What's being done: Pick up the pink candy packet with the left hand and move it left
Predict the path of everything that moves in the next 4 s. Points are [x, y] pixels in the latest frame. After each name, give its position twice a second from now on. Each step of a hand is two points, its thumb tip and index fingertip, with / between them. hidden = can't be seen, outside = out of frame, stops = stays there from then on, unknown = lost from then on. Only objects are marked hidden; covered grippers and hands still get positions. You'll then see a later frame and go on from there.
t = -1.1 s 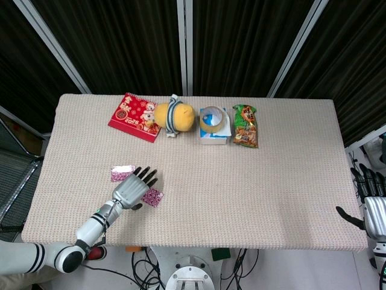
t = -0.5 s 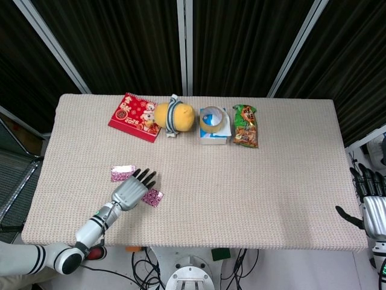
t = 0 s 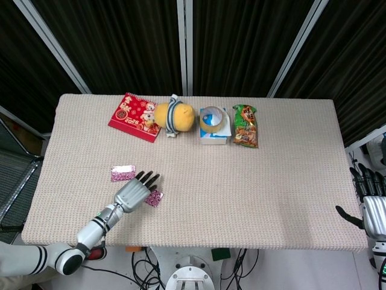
pink candy packet: [151, 196] [151, 197] [151, 197] [146, 188] [132, 177] [122, 173] stops
left robot hand: [144, 200]/[157, 186] [146, 202]/[159, 188] [146, 202]/[159, 185] [143, 194]/[153, 175] [130, 184]/[136, 163] [121, 181]/[124, 158] [120, 180]/[122, 157] [120, 181]/[122, 157] [118, 180]/[119, 151]

